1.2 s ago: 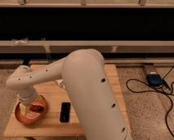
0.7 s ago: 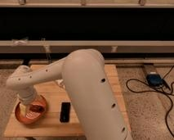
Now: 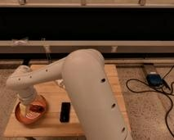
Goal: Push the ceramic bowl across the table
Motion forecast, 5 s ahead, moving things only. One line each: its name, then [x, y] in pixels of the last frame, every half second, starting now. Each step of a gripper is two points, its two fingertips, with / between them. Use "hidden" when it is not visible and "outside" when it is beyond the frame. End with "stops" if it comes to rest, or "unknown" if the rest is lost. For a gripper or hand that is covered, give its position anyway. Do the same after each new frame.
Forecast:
copper-colored bowl: [31, 110] [31, 110] [31, 110] [31, 109] [33, 109] [35, 108] [38, 105] [43, 103] [49, 101] [53, 99] [56, 98]
robot's right gripper: [39, 102]/[25, 120] [39, 102]/[25, 120] [39, 102]/[25, 120] [40, 102]/[26, 119] [40, 103]/[27, 119] [45, 101]/[31, 117] [49, 99]/[35, 114] [54, 98]/[41, 112] [59, 96]/[46, 110] [64, 95]/[50, 108] [68, 94]/[53, 106]

